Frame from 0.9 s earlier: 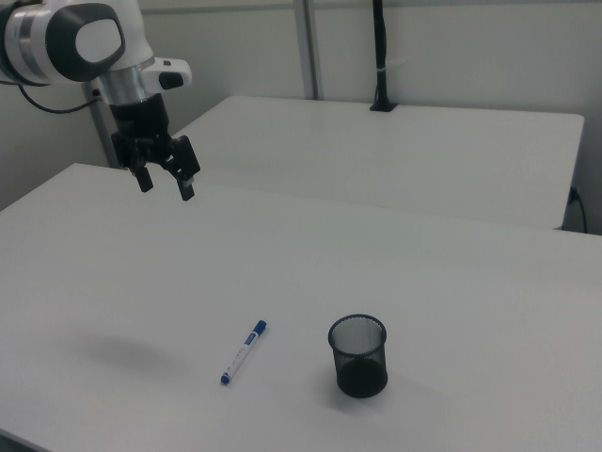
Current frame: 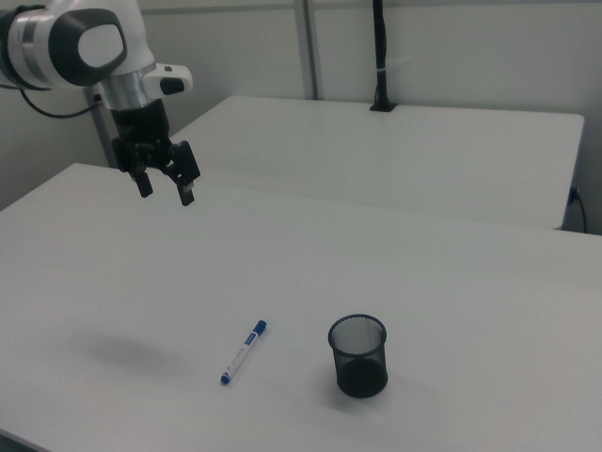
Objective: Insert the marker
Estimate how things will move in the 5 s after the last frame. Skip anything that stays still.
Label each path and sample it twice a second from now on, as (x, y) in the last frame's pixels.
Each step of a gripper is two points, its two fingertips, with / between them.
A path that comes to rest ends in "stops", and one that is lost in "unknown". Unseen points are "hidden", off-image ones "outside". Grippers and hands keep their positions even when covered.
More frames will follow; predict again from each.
blue and white marker: (244, 352) (244, 352) (244, 352) (244, 351) (251, 336) (271, 319) (320, 297) (350, 294) (364, 309) (370, 324) (361, 337)
gripper: (188, 203)/(151, 196) (220, 235)/(181, 227) (249, 294)/(212, 283) (280, 331)/(251, 321) (270, 332)/(264, 329) (295, 281)/(288, 279) (346, 249)/(339, 246) (391, 265)/(383, 261) (401, 280)/(394, 277) (401, 275)/(370, 263) (322, 230)/(284, 222)

